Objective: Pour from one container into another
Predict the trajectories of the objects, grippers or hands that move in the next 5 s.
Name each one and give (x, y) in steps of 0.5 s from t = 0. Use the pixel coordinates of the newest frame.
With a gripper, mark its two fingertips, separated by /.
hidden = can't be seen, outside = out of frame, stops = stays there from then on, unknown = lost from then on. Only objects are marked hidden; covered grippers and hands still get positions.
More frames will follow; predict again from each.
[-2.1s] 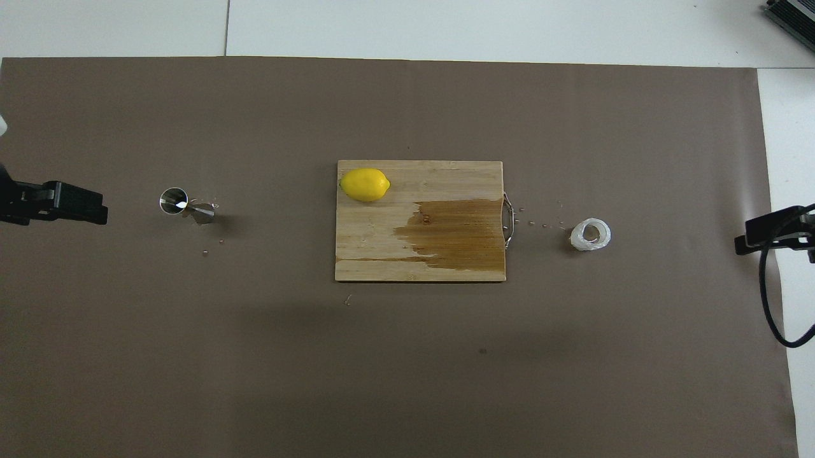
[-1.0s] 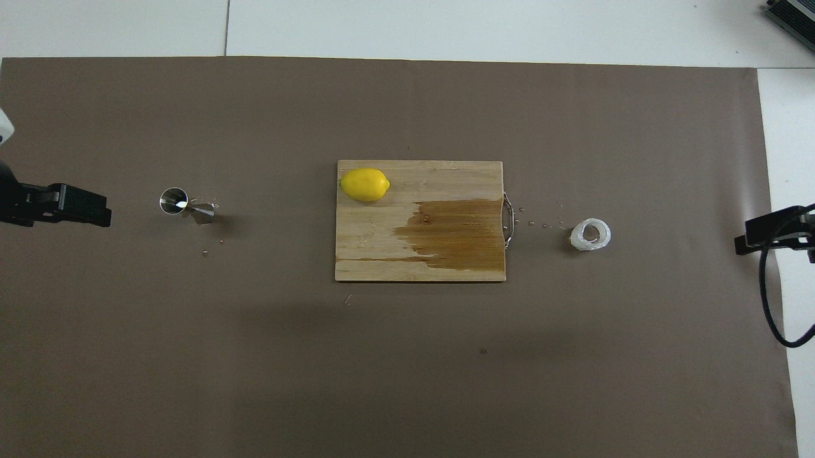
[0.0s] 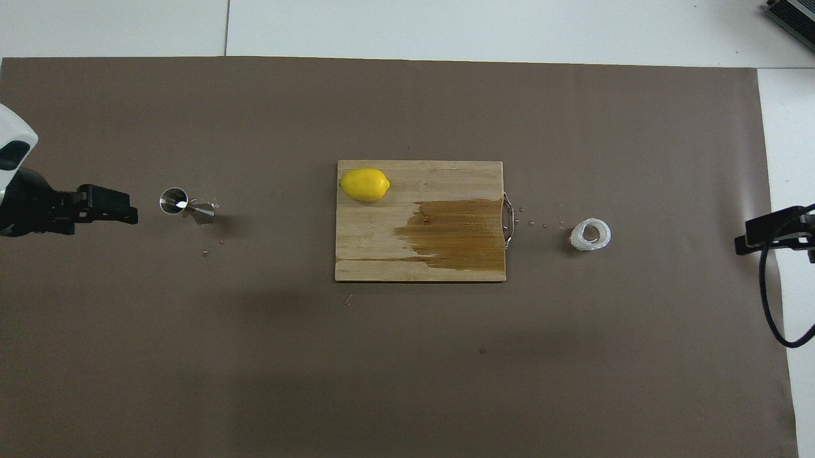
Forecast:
robot's left gripper: (130, 214)/(69, 224) (160, 221)/(116, 255) (170, 213)/(142, 261) (171, 182)/(154, 232) (173, 189)/(156, 239) (178, 194)/(162, 243) (179, 188)/(166, 237) (183, 188)/(171, 236) stops

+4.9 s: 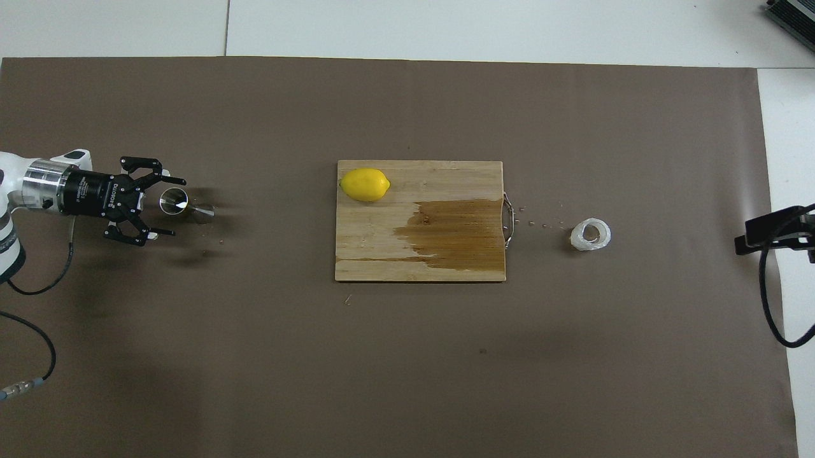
metal jigger: (186, 206) (186, 206) (186, 207) (186, 207) (201, 204) (242, 195) (296, 185) (350, 187) (382, 188) (421, 192) (442, 201)
robot's left gripper: (181, 184)/(171, 231) (182, 184)/(174, 227) (185, 190)/(179, 221) (187, 193)/(182, 218) (195, 189)/(191, 214) (240, 180)/(234, 206) (299, 166)/(292, 193) (360, 168)/(359, 195) (406, 164)/(412, 189) (438, 178)/(450, 201) (448, 191)/(461, 213)

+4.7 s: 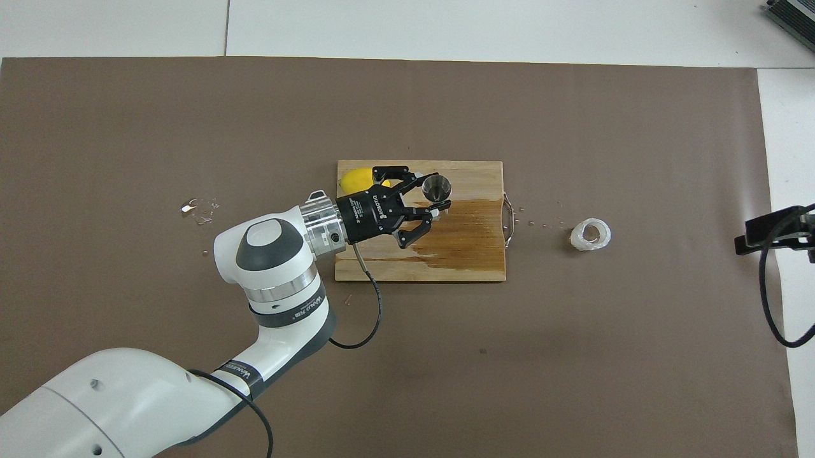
metal jigger: (437, 195) (444, 205) (452, 215) (451, 216) (449, 221) stops
robot's left gripper: (438, 182)/(450, 204) (451, 194)/(464, 216) (452, 198)/(465, 220) (448, 202)/(461, 223) (445, 198)/(461, 230) (440, 194)/(463, 238) (444, 178)/(464, 230) (422, 171)/(434, 225) (410, 188)/(404, 239) (394, 221)/(368, 263) (358, 232)/(313, 257)
robot's right gripper: (807, 254)/(740, 247) (807, 254)/(740, 247) (807, 254)/(740, 247) (807, 254)/(740, 247) (807, 254)/(740, 247) (809, 255)/(742, 247) (806, 250)/(741, 248) (782, 211)/(736, 245) (719, 204)/(701, 249) (654, 197)/(650, 243) (609, 209)/(609, 252)

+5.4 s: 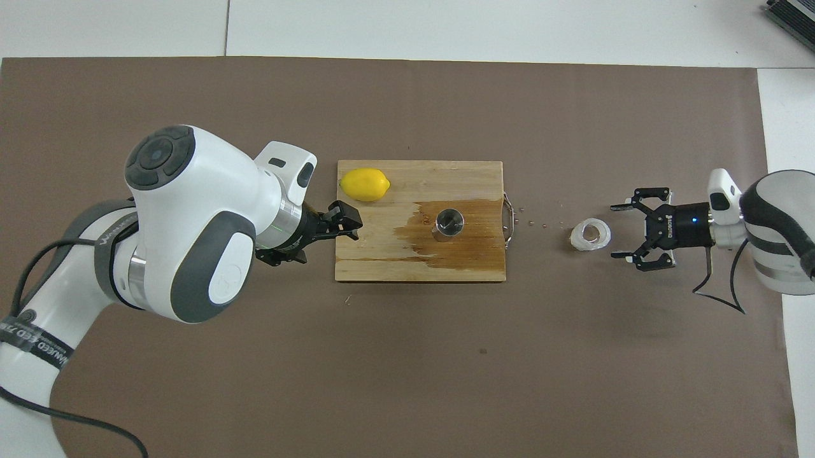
small translucent plastic cup: (590, 234) (590, 234) (590, 233) (591, 226) (569, 209) (513, 204) (488, 207) (483, 216) (480, 219) hidden hidden
robot's left gripper: (326, 237)/(274, 253) (266, 248)/(203, 254) (158, 239)/(91, 239) (113, 238)/(45, 237) (116, 238)/(48, 236) (104, 231)/(33, 230) (106, 221)/(36, 220) (111, 219)/(44, 219) (111, 221)/(42, 219) stops
robot's right gripper: (589, 219)/(592, 262) (571, 217)/(573, 260) (571, 223)/(572, 257) (573, 212)/(572, 235) (541, 194)/(536, 218) (498, 198)/(493, 223) (490, 200)/(484, 226) (493, 202)/(489, 229) (488, 203)/(484, 230) stops

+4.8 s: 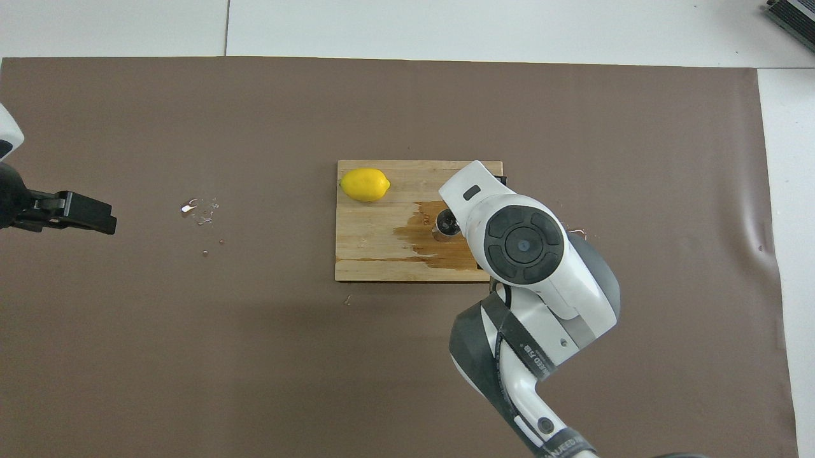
small translucent plastic cup: hidden hidden hidden hidden hidden (537, 199) (591, 216) (598, 233) (589, 234) stops
robot's right gripper: (485, 204)/(482, 231) (485, 204)/(482, 231) (486, 204)/(482, 231) (481, 207)/(478, 235) (487, 198)/(484, 226) (537, 177)/(536, 205) (583, 210)/(583, 235) (572, 223)/(572, 246) (570, 210)/(568, 252) (595, 210)/(588, 256) (618, 231)/(590, 267)

